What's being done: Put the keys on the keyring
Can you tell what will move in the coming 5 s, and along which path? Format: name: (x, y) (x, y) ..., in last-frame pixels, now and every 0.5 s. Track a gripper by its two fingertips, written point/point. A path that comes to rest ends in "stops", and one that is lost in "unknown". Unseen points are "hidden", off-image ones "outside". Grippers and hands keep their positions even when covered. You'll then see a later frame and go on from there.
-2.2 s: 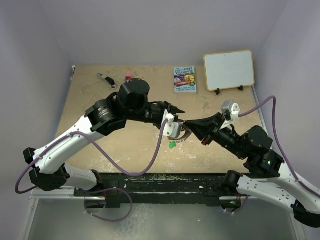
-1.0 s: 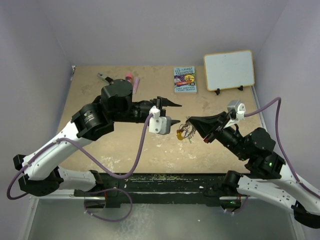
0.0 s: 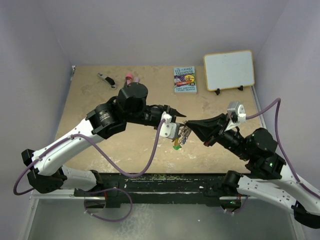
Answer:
large keyring with colour-tagged keys: (182, 134) (183, 136) (182, 136) (183, 138) (182, 137) (182, 136) (184, 133) (186, 130) (186, 124) (186, 121) (187, 123)
robot's left gripper: (187, 117)/(185, 124) (186, 122)/(185, 126) (186, 123)/(185, 125) (185, 124)/(185, 124) (185, 124)/(185, 125) (184, 125)/(184, 125) (182, 122)/(182, 124) (176, 97)/(177, 125) (191, 106)/(191, 131) (196, 109)/(195, 132) (195, 113)/(195, 124)
robot's right gripper: (186, 121)/(186, 121) (186, 121)/(186, 121) (185, 122)/(185, 122) (185, 122)/(185, 122) (184, 122)/(184, 122) (184, 120)/(184, 120) (185, 117)/(185, 117) (189, 112)/(189, 112) (190, 108)/(190, 108) stops

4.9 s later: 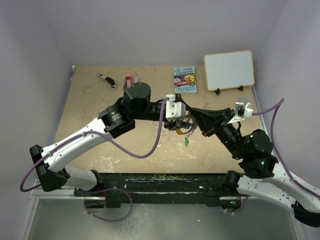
large keyring with colour-tagged keys: (187, 124) (187, 122) (186, 120) (183, 127) (175, 124) (169, 128) (170, 131) (170, 131) (175, 127) (180, 122) (180, 119)
robot's left gripper: (195, 112)/(195, 125) (194, 116)/(194, 122) (193, 117)/(193, 121) (188, 124)/(188, 127) (181, 124)/(180, 126) (174, 134)/(172, 136) (174, 138)/(172, 139) (173, 138)/(171, 139) (176, 133)/(175, 134) (182, 126)/(181, 128) (185, 119)/(184, 122)
robot's right gripper: (191, 107)/(191, 107) (192, 107)/(192, 107) (191, 107)/(191, 107) (193, 109)/(196, 108) (200, 123)/(203, 120) (179, 141)/(182, 136) (174, 140)/(177, 135) (172, 140)/(173, 139) (177, 137)/(177, 137) (184, 126)/(184, 126) (188, 117)/(188, 117)

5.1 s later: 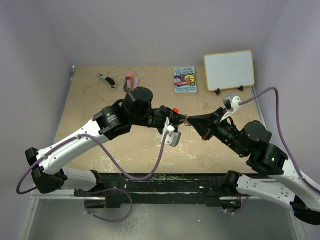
large keyring with colour-tagged keys: (181, 119) (181, 116) (181, 115) (180, 114) (180, 113) (180, 113) (181, 112) (184, 109) (186, 105) (185, 106) (182, 105)
robot's left gripper: (186, 119)/(185, 121) (187, 114)/(186, 117) (187, 112)/(187, 114) (187, 112)/(187, 115) (187, 112)/(187, 114) (188, 112)/(188, 114) (188, 111)/(188, 113) (192, 104)/(192, 107) (195, 99)/(196, 101) (195, 98)/(195, 100) (192, 95)/(193, 97)
robot's right gripper: (188, 116)/(188, 116) (189, 109)/(189, 109) (188, 107)/(188, 107) (189, 111)/(190, 111) (190, 109)/(191, 108) (187, 106)/(187, 106) (188, 105)/(188, 105) (193, 97)/(193, 97) (197, 91)/(197, 91) (195, 91)/(195, 91) (194, 90)/(200, 90)

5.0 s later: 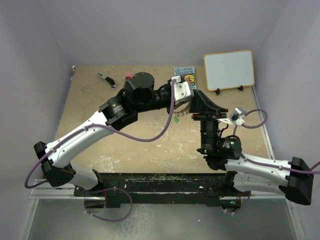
large keyring with colour-tagged keys: (182, 106) (183, 102) (174, 113) (165, 125) (161, 130) (161, 131) (162, 131) (167, 128) (175, 120) (178, 111) (181, 109)
robot's left gripper: (192, 96)/(193, 98) (189, 96)/(189, 98) (183, 114)/(182, 116) (169, 138)/(168, 138) (166, 142)/(164, 143) (166, 143)/(164, 144) (166, 143)/(164, 143) (171, 138)/(170, 139) (178, 129)/(177, 130) (183, 118)/(182, 119) (184, 113)/(184, 115)
robot's right gripper: (194, 89)/(199, 90) (199, 94)/(208, 92) (199, 115)/(208, 107) (176, 139)/(182, 130) (168, 145)/(171, 139) (165, 145)/(167, 141) (166, 144)/(166, 144) (172, 142)/(172, 142) (178, 134)/(178, 134) (181, 123)/(181, 123) (182, 117)/(182, 117)

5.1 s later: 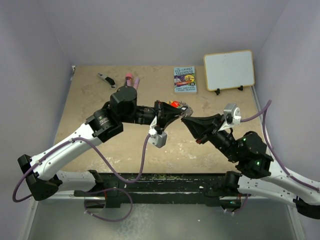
large keyring with colour-tagged keys: (181, 109) (180, 113) (178, 114) (176, 115) (176, 116) (177, 114) (177, 111) (177, 109) (176, 109) (175, 110) (173, 110)
robot's left gripper: (184, 113)/(184, 115) (184, 116)/(183, 118) (182, 120)/(181, 122) (180, 122)/(180, 124) (180, 123)/(179, 124) (181, 119)/(181, 121) (183, 114)/(182, 116) (183, 110)/(183, 112) (183, 112)/(183, 114) (183, 111)/(183, 113) (182, 106)/(182, 108)
robot's right gripper: (182, 116)/(182, 116) (192, 128)/(198, 120) (188, 119)/(192, 115) (181, 123)/(183, 121) (179, 122)/(179, 122) (180, 117)/(180, 117) (182, 111)/(182, 111) (182, 109)/(182, 109) (181, 111)/(181, 111) (181, 110)/(181, 110) (181, 104)/(181, 104)

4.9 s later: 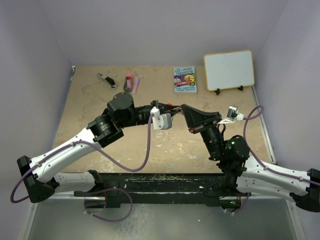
large keyring with colour-tagged keys: (173, 110) (173, 109) (171, 109) (168, 116) (169, 127) (170, 129) (169, 128) (168, 126) (168, 126) (168, 129) (169, 136)
robot's left gripper: (181, 108)/(182, 110) (182, 106)/(183, 108) (183, 107)/(183, 109) (172, 125)/(172, 126) (171, 143)/(171, 143) (172, 143)/(171, 143) (172, 142)/(171, 142) (172, 139)/(171, 139) (171, 139)/(170, 139) (173, 140)/(172, 141) (175, 137)/(173, 140)
robot's right gripper: (181, 105)/(181, 105) (182, 103)/(182, 103) (179, 105)/(187, 103) (197, 120)/(205, 115) (179, 132)/(189, 127) (176, 134)/(182, 131) (173, 131)/(178, 130) (170, 134)/(174, 132) (173, 135)/(173, 135) (174, 135)/(174, 135) (176, 129)/(176, 129)

